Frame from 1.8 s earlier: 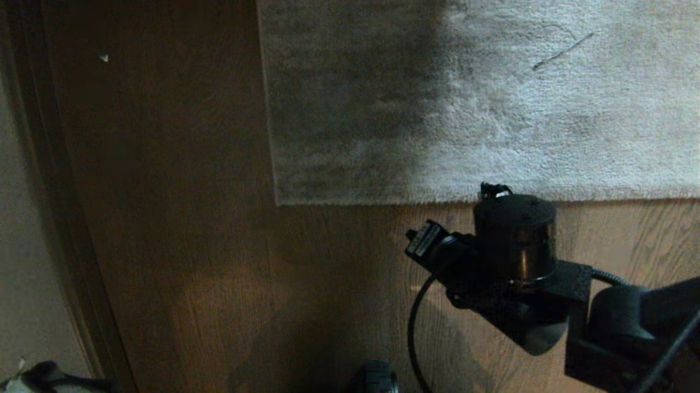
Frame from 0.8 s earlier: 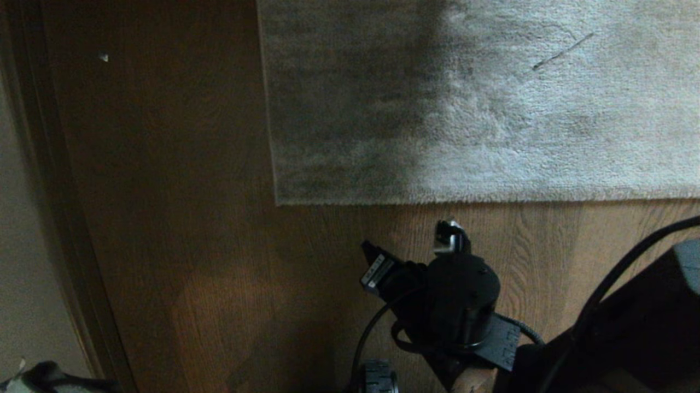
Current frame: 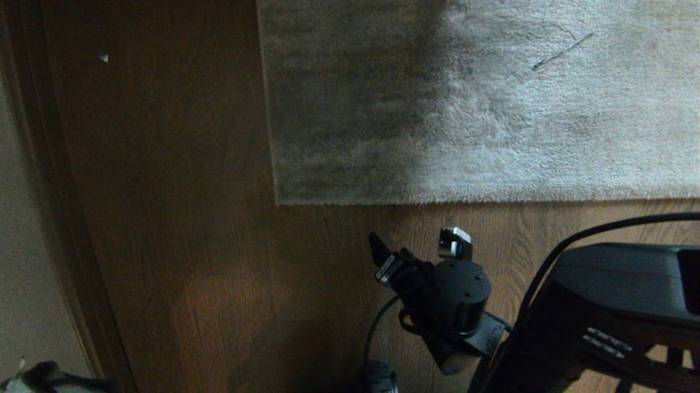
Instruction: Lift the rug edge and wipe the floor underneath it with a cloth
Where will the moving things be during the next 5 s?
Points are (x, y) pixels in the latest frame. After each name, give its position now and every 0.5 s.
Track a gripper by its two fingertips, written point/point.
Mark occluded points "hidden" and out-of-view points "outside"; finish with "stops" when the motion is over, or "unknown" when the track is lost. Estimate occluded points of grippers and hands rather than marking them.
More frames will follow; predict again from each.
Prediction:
robot's right gripper: (372, 233)/(404, 248) (363, 205)/(397, 225) (352, 192)/(387, 214) (342, 190)/(376, 211) (330, 198)/(366, 218) (326, 197)/(362, 217) (335, 188)/(368, 209) (349, 177)/(380, 199) (357, 152)/(388, 177) (363, 148)/(397, 175) (342, 167)/(381, 192)

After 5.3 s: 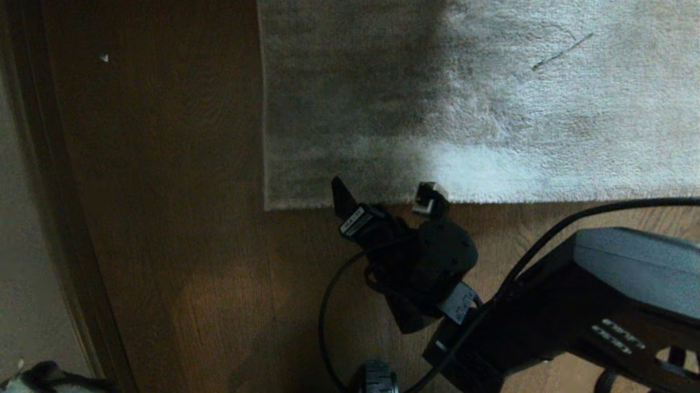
light grey rug: (478, 102) (478, 102) (478, 102) (478, 101) (478, 100) (481, 97) (492, 92) (503, 89) (520, 86) (534, 85) (535, 85)
robot's right gripper: (335, 176)/(375, 199) (335, 170)/(374, 192) (343, 158)/(380, 180) (353, 168)/(370, 178) (358, 172)/(365, 176) (374, 152)/(379, 157) (404, 119)/(408, 126) (432, 101)/(436, 109) (472, 77)/(475, 86) (507, 63)/(509, 73) (512, 54)/(513, 64)

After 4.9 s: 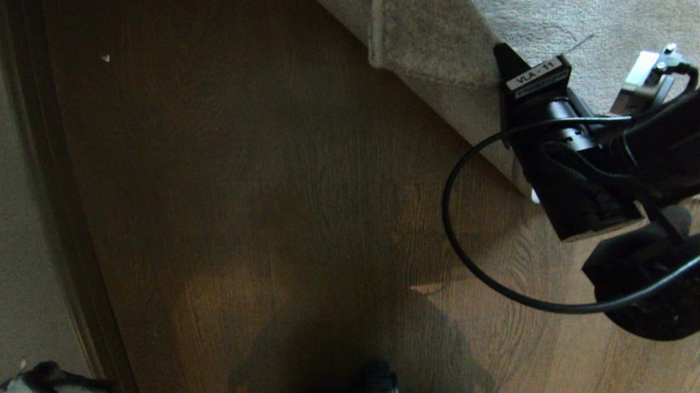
grey-blue cloth: (49, 384) (50, 383) (53, 380) (61, 372) (101, 348) (199, 312) (282, 270) (333, 244) (359, 231) (371, 204) (369, 162)
robot's left gripper: outside outside outside outside (92, 342)/(97, 344) (196, 300)/(200, 303) (292, 255)/(296, 258) (342, 236)/(345, 237) (361, 224)/(364, 226) (386, 202)/(389, 203) (383, 150)/(386, 150)
robot's right gripper: (511, 55)/(512, 65) (505, 57)/(506, 67) (497, 63)/(498, 72) (495, 61)/(497, 71) (499, 59)/(500, 68) (502, 51)/(504, 60) (505, 58)/(507, 66) (485, 59)/(487, 67) (475, 63)/(478, 70) (478, 64)/(481, 71) (482, 65)/(485, 72)

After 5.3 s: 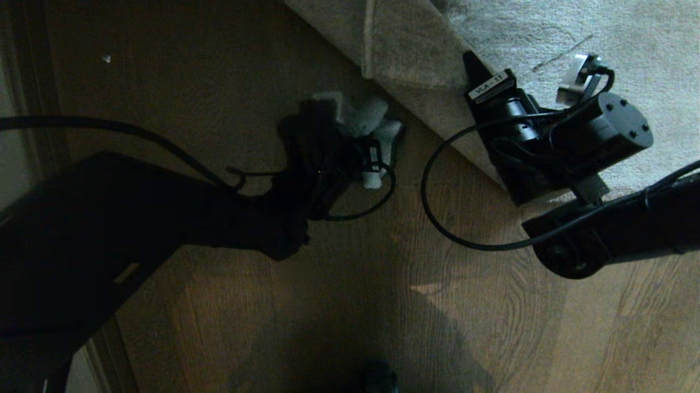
grey-blue cloth: (369, 140) (304, 104) (269, 144) (287, 212) (331, 224) (374, 192) (379, 145) (347, 109) (296, 117) (242, 136) (210, 225)
robot's left gripper: (358, 132)/(362, 131) (294, 98)/(298, 98) (267, 130)/(271, 130) (285, 216)/(289, 217) (334, 222)/(338, 223) (375, 182)/(379, 182) (383, 137)/(386, 137) (334, 105)/(338, 105) (269, 85)/(272, 84) (236, 112)/(239, 111) (212, 211)/(216, 211)
robot's right gripper: (485, 65)/(487, 72) (485, 65)/(488, 72) (487, 64)/(489, 71) (491, 65)/(493, 72) (498, 58)/(500, 66) (500, 61)/(502, 68) (497, 65)/(499, 72) (497, 66)/(499, 73) (496, 66)/(499, 73) (498, 64)/(500, 71) (501, 70)/(503, 78)

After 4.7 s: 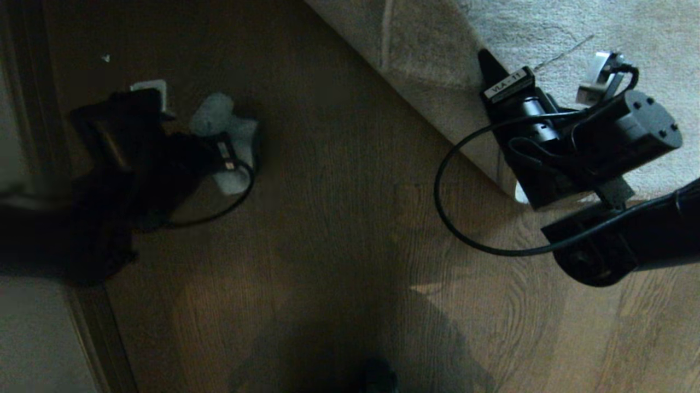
grey-blue cloth: (224, 142) (222, 257) (269, 308) (336, 284) (392, 240) (401, 191) (374, 140) (329, 98) (264, 89) (233, 160) (254, 276)
robot's left gripper: (224, 134)/(228, 133) (221, 251)/(226, 252) (264, 302)/(268, 305) (339, 274)/(343, 276) (394, 235)/(398, 237) (408, 185)/(412, 185) (362, 130)/(365, 130) (307, 95)/(310, 94) (253, 81)/(256, 80) (226, 141)/(229, 140) (251, 260)/(255, 260)
robot's right gripper: (499, 64)/(501, 72) (503, 70)/(505, 77) (508, 67)/(511, 75) (519, 64)/(521, 72) (521, 64)/(523, 72) (520, 67)/(522, 75) (518, 74)/(521, 82) (518, 76)/(520, 83) (519, 75)/(521, 83) (521, 73)/(523, 81) (525, 74)/(527, 82)

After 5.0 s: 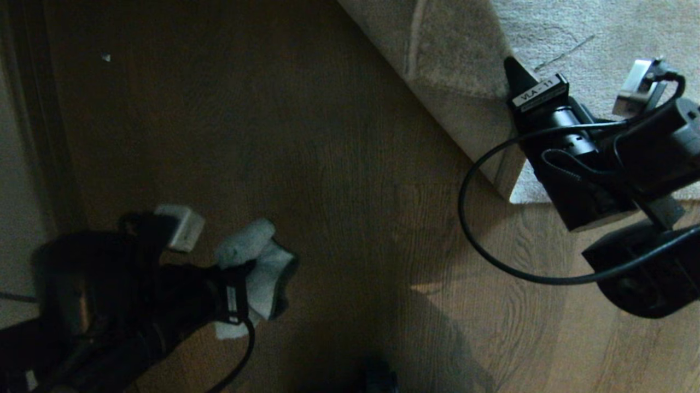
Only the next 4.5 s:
grey-blue cloth: (254, 276) (304, 287) (367, 266) (416, 216) (409, 175) (364, 148) (319, 122) (265, 137) (204, 179) (144, 222)
robot's left gripper: (251, 260)/(255, 260) (292, 299)/(296, 300) (369, 259)/(374, 261) (421, 209)/(426, 210) (409, 164)/(413, 164) (356, 140)/(360, 140) (311, 116)/(314, 116) (254, 95)/(257, 93) (185, 109)/(189, 107) (136, 185)/(140, 184)

